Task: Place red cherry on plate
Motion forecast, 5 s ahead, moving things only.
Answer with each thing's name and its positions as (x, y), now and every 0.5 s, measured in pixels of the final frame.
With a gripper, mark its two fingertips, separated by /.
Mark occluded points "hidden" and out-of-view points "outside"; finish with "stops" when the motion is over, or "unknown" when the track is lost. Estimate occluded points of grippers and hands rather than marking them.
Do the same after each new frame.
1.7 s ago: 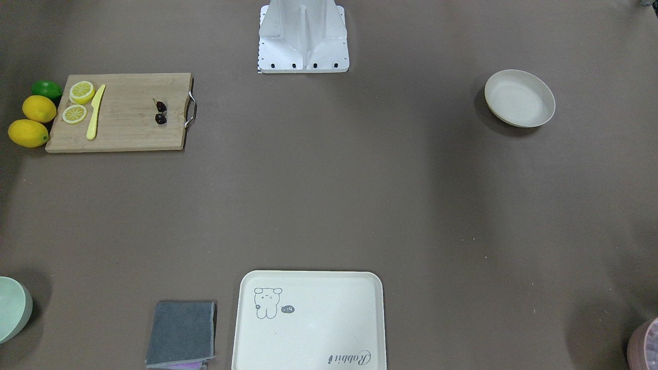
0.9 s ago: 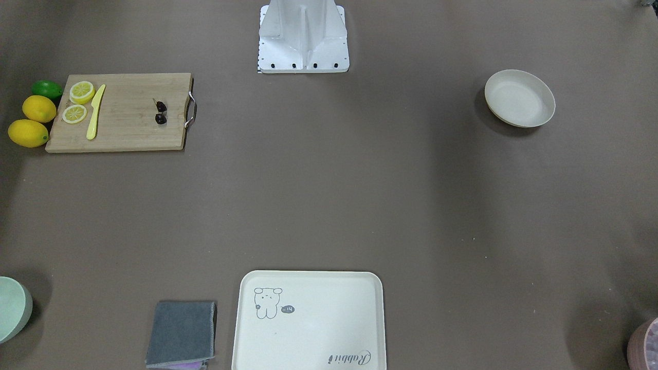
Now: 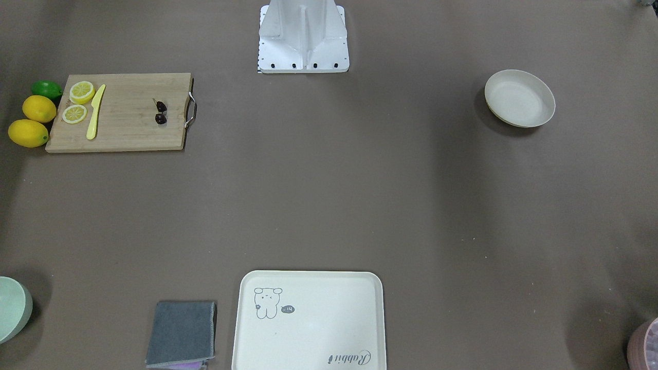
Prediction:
robot's left gripper: outside outside outside outside outside outside/(635, 118) (613, 113)/(585, 104) (578, 108)/(551, 100) (566, 108)/(541, 98) (560, 109)/(537, 100) (552, 110)/(540, 105)

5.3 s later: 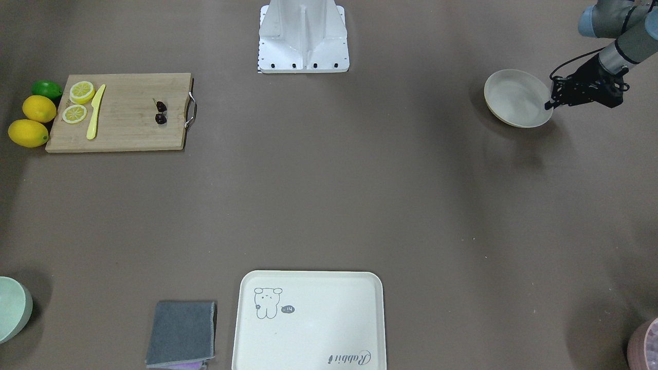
round cream plate: (519, 99) (512, 109) (500, 128) (435, 157) (336, 175) (320, 167) (308, 161) stops
robot's left gripper: (546, 108)/(545, 108) (542, 111)/(540, 110) (525, 149)/(524, 149) (450, 180)/(449, 179) (365, 169)/(364, 169) (345, 157)/(343, 157) (347, 159)/(342, 159) (383, 175)/(353, 173) (420, 192)/(386, 189) (457, 194)/(422, 188) (472, 189)/(436, 183)
robot's right gripper: outside outside outside outside outside outside outside outside (61, 145)/(21, 144) (149, 127)/(112, 129) (180, 110)/(145, 113)

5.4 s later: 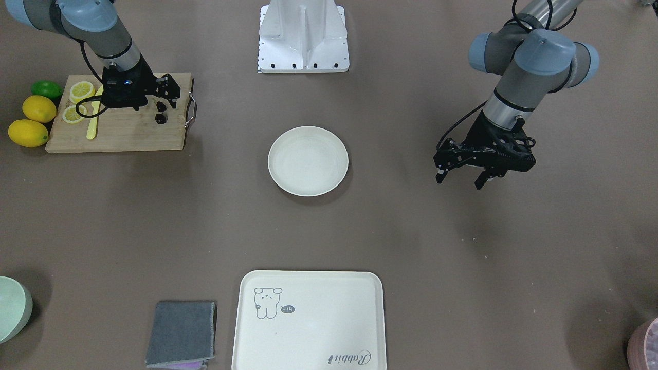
pair of dark red cherries: (160, 112) (159, 113) (158, 114) (164, 118) (213, 139) (259, 156) (292, 154) (302, 154) stops
robot's left gripper: (474, 187)/(439, 181) (475, 187)/(439, 181) (474, 187)/(438, 181) (474, 187)/(438, 181) (481, 187)/(446, 182) (492, 187)/(457, 184) (501, 185)/(466, 183) (505, 184)/(471, 182) (507, 183)/(472, 182) (524, 181)/(489, 178) (572, 176)/(535, 167)
robot's right gripper: (173, 107)/(139, 109) (166, 106)/(146, 107) (152, 106)/(151, 106) (154, 110)/(153, 110) (197, 127)/(196, 127) (253, 149)/(252, 149) (292, 147)/(291, 147) (300, 147)/(296, 148) (313, 144)/(288, 146) (298, 157)/(260, 160) (173, 214)/(129, 221)

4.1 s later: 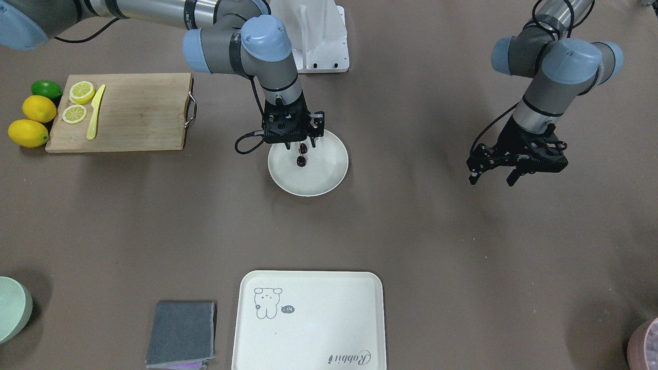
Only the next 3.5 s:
robot's left gripper: (508, 183)/(473, 181) (535, 180)/(499, 175) (588, 174)/(550, 165) (634, 166)/(594, 157) outside/(642, 142) outside outside outside
robot's right gripper: (317, 143)/(283, 146) (272, 172)/(233, 175) (126, 222)/(82, 231) outside outside outside outside outside

